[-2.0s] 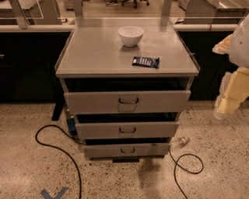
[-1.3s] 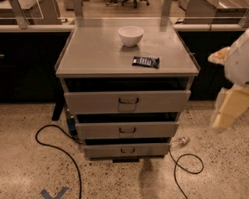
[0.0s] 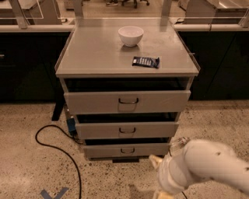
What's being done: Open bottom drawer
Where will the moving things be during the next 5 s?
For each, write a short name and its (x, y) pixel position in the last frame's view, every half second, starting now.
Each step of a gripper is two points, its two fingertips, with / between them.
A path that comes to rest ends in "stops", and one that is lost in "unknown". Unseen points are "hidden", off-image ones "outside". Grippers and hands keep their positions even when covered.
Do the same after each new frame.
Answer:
robot gripper with yellow fingers: (150, 157)/(154, 197) (136, 181)/(137, 197) (126, 191)/(126, 197) (130, 187)/(126, 197) (132, 174)/(125, 197) (133, 166)/(123, 197) (132, 163)/(121, 197) (130, 159)/(118, 191) (130, 155)/(118, 186) (126, 148)/(114, 176) (126, 144)/(113, 170)

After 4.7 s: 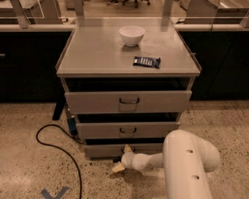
robot gripper with yellow fingers: (126, 145)/(113, 171) (126, 143)/(113, 170) (127, 142)/(113, 167) (127, 141)/(114, 164) (127, 141)/(116, 158) (126, 141)/(118, 152) (126, 141)/(119, 153) (126, 142)/(119, 153) (126, 143)/(120, 152) (127, 145)/(123, 150) (128, 146)/(126, 149)

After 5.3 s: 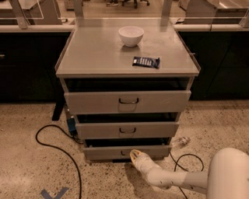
robot gripper with yellow fingers: (133, 150)/(131, 152) (133, 149)/(129, 154) (135, 147)/(126, 158) (141, 141)/(124, 166) (143, 140)/(124, 168) (141, 138)/(126, 167) (141, 139)/(127, 168) (140, 140)/(125, 167) (138, 142)/(122, 169) (137, 144)/(120, 170) (137, 144)/(122, 166)

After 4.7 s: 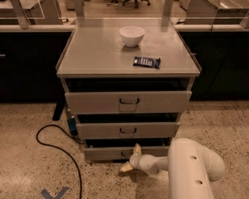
robot gripper with yellow fingers: (137, 144)/(120, 170) (137, 144)/(122, 164) (137, 144)/(125, 160) (137, 144)/(126, 157) stops

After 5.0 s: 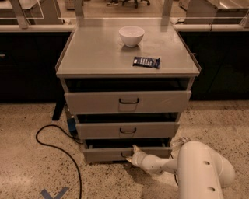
gray drawer with metal handle: (128, 152) (128, 152) (128, 153) (127, 155) (128, 156) (128, 158) (128, 160) (128, 162) (129, 163) (129, 164) (128, 165)
robot gripper with yellow fingers: (133, 145)/(126, 158) (134, 147)/(126, 160) (134, 148)/(127, 161) (133, 151)/(127, 165) (134, 153)/(127, 166) (134, 156)/(128, 170) (134, 160)/(127, 175) (134, 163)/(128, 178) (135, 165)/(129, 179) (135, 168)/(129, 182) (135, 170)/(129, 185)

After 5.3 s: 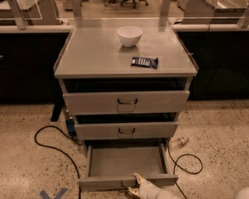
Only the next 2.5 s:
gray drawer with metal handle: (128, 167) (129, 169) (129, 170) (129, 171) stops
robot gripper with yellow fingers: (134, 174)/(129, 189) (135, 177)/(130, 192) (136, 180)/(131, 194) (136, 182)/(131, 196) (137, 183)/(131, 197) (142, 179)/(129, 197)

